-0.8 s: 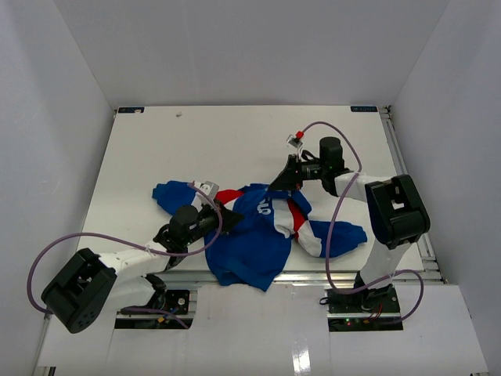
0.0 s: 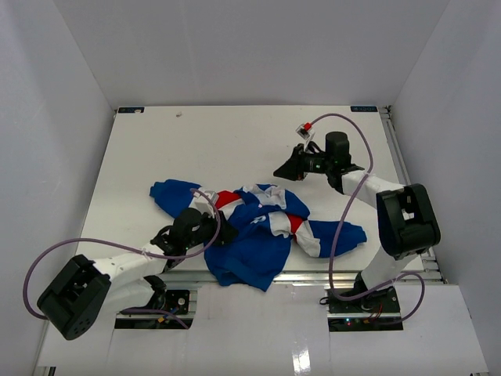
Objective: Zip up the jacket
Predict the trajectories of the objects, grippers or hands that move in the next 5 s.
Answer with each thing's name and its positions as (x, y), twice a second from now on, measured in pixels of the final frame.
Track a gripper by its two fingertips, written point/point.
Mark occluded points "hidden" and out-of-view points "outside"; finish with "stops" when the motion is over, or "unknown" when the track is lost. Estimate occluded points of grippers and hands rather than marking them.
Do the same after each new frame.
blue, white and red jacket: (257, 230) (256, 228) (255, 227) (255, 218) (257, 207) stops
robot's left gripper: (229, 228)/(238, 230) (239, 207)/(251, 211) (251, 209)/(251, 209) (257, 142)/(257, 142) (242, 217)/(242, 217) (238, 218)/(238, 218) (238, 216)/(238, 216) (238, 215)/(238, 215) (237, 215)/(239, 216) (238, 215)/(238, 215) (240, 211)/(240, 211)
robot's right gripper: (273, 173)/(275, 172) (273, 198)/(283, 194) (277, 204)/(285, 203) (279, 136)/(279, 136) (274, 212)/(280, 209) (267, 202)/(275, 197) (247, 203)/(252, 197) (248, 212)/(252, 207) (245, 210)/(247, 208) (242, 207)/(244, 206) (250, 200)/(250, 200)

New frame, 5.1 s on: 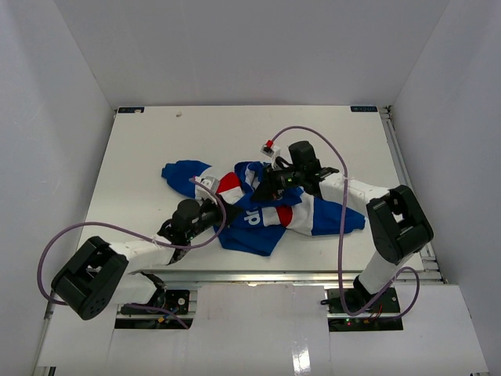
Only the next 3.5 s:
blue, white and red jacket: (261, 208) (262, 207) (262, 207) (259, 207) (255, 206) (264, 197) stops
robot's left gripper: (241, 208)/(241, 208) (245, 199)/(245, 199) (242, 200)/(242, 200) (218, 215)/(218, 215) (232, 192)/(232, 192) (253, 148)/(266, 154) (244, 171)/(263, 181) (233, 185)/(252, 200)
robot's right gripper: (252, 197)/(252, 197) (258, 185)/(258, 185) (271, 175)/(271, 175) (311, 146)/(311, 146) (294, 155)/(294, 155) (296, 159)/(304, 158) (278, 177)/(299, 170) (298, 197)/(321, 190)

